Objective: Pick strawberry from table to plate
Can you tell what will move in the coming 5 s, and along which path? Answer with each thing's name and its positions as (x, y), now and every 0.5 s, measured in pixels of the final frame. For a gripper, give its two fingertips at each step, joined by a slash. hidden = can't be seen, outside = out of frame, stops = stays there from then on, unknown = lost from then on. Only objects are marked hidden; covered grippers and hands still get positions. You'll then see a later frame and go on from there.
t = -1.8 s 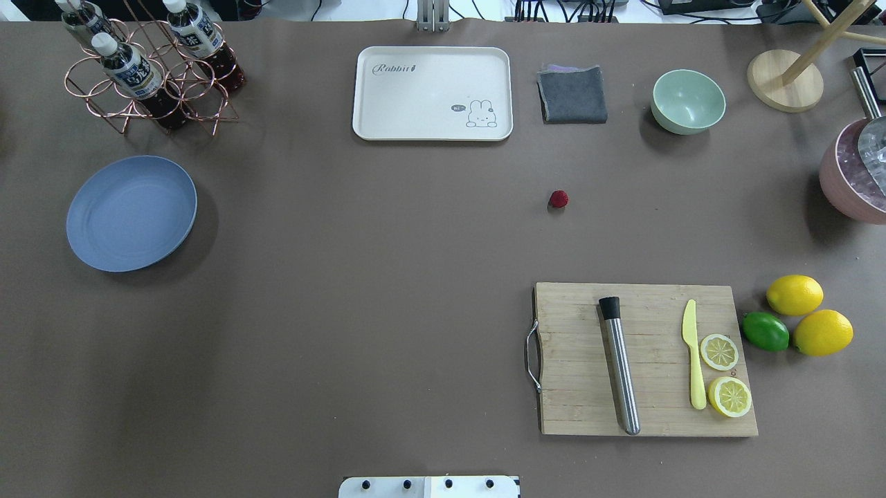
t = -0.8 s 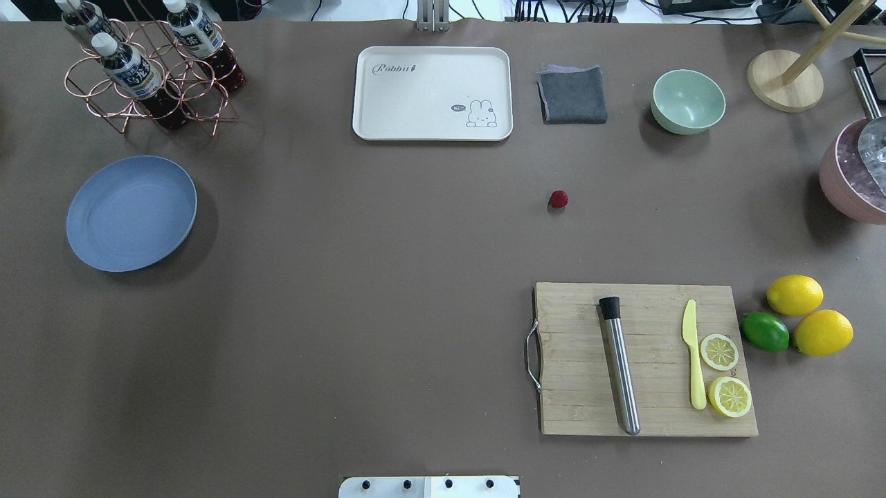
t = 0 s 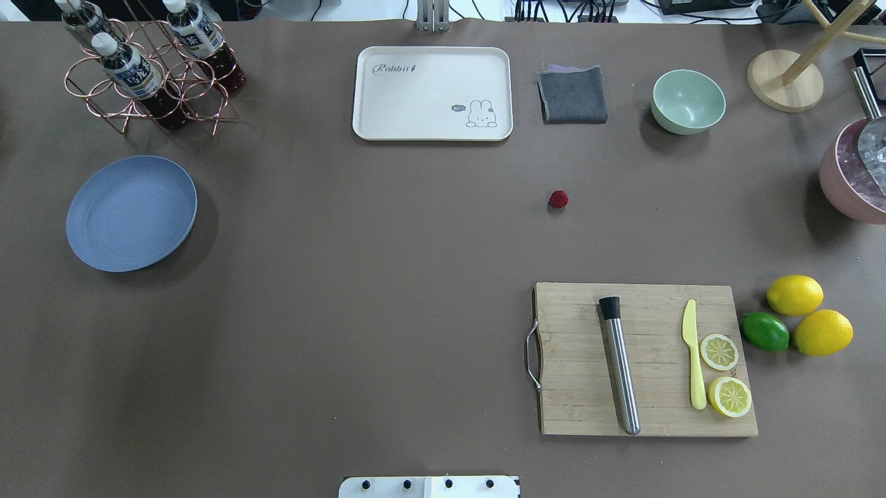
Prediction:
robot's left gripper: outside outside outside outside outside outside (3, 164)/(48, 167) (46, 183)/(88, 188) (48, 192)/(87, 198) (51, 198)/(82, 202) (60, 203)/(86, 206)
robot's right gripper: outside outside outside outside outside outside outside outside (864, 179)/outside (825, 187)/(868, 189) (813, 185)/(856, 187)

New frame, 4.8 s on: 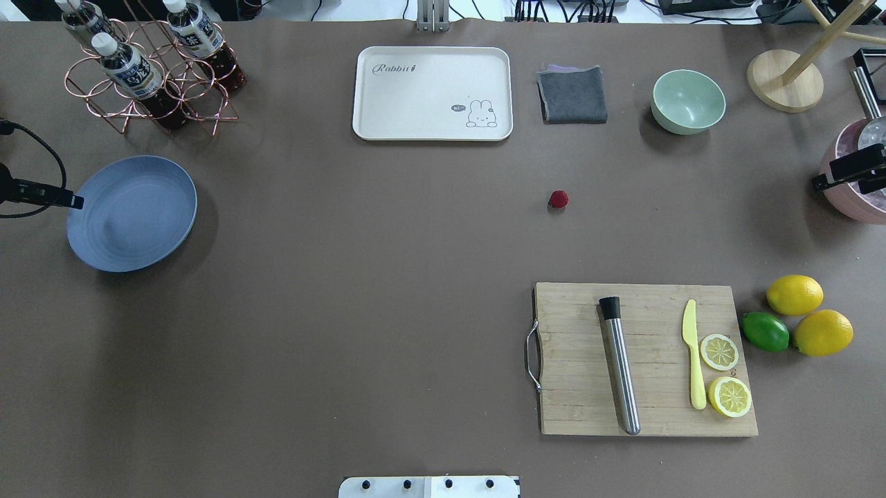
blue plate: (131, 213) (132, 214) (138, 217) (185, 190) (245, 158) (354, 191) (431, 237) (450, 263) (441, 269) (436, 270) (429, 273)
robot's left gripper: (54, 200)/(82, 204) (67, 205)/(90, 209) (84, 207)/(85, 207) (129, 188)/(130, 188) (182, 167)/(183, 166) (294, 208)/(295, 207) (381, 266)/(383, 265) (384, 275)/(386, 274) (378, 280)/(380, 279) (374, 282)/(380, 280) (353, 275)/(397, 259)
robot's right gripper: (815, 186)/(859, 188) (813, 185)/(856, 187) (812, 184)/(856, 187) (779, 170)/(823, 175) (693, 156)/(739, 163) (615, 169)/(663, 173) (592, 180)/(641, 186) (575, 187)/(625, 194) (553, 196)/(604, 203) stops

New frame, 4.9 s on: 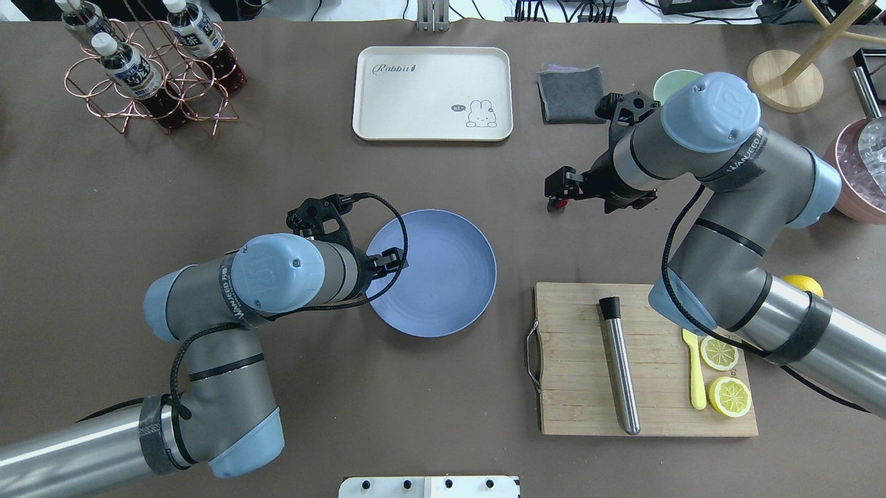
red strawberry: (558, 199) (558, 199) (558, 199) (557, 197) (555, 188) (553, 178) (525, 178) (475, 196) (428, 229) (431, 264) (436, 269)
robot's left gripper: (358, 278)/(394, 265) (344, 259)/(392, 241) (341, 250)/(389, 232) (338, 244)/(386, 226) (337, 243)/(385, 224) (328, 231)/(377, 213) (257, 213)/(308, 202) (143, 181)/(198, 181) (30, 153)/(90, 152) outside/(40, 163) outside/(18, 161)
robot's right gripper: (551, 200)/(601, 206) (533, 179)/(582, 184) (536, 188)/(583, 187) (543, 196)/(575, 195) (547, 196)/(571, 195) (549, 181)/(566, 181) (524, 170)/(542, 170) (459, 190)/(478, 190) (414, 227)/(434, 225) (414, 266)/(433, 263) (428, 267)/(445, 264)

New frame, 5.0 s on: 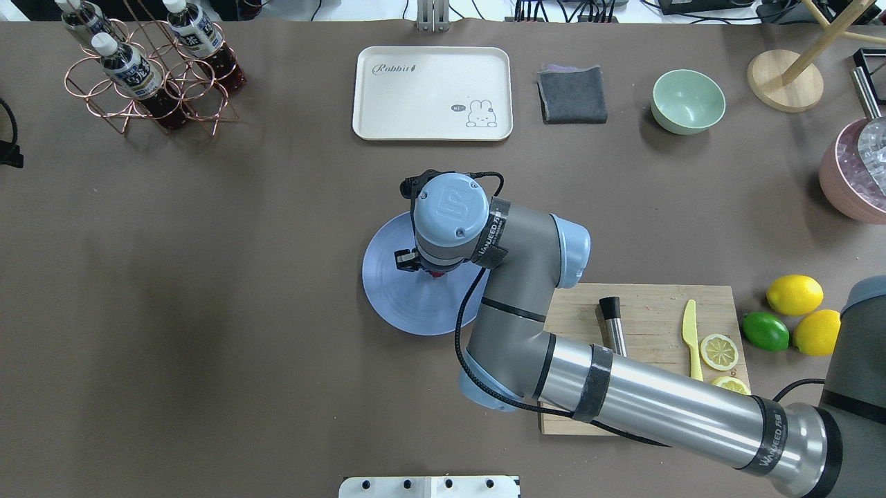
red strawberry: (436, 268) (434, 265) (449, 262) (467, 252) stops
robot's left gripper: outside/(18, 161) outside/(18, 161) outside/(18, 163) outside/(20, 164) outside/(21, 164) outside/(26, 160) outside/(28, 159) outside outside stops
robot's right gripper: (427, 266)/(445, 263) (425, 260)/(442, 257) (416, 262)/(452, 256) (410, 259)/(461, 251) (411, 252)/(464, 245) (472, 216)/(526, 208) (661, 162)/(717, 145) (855, 160)/outside outside outside outside

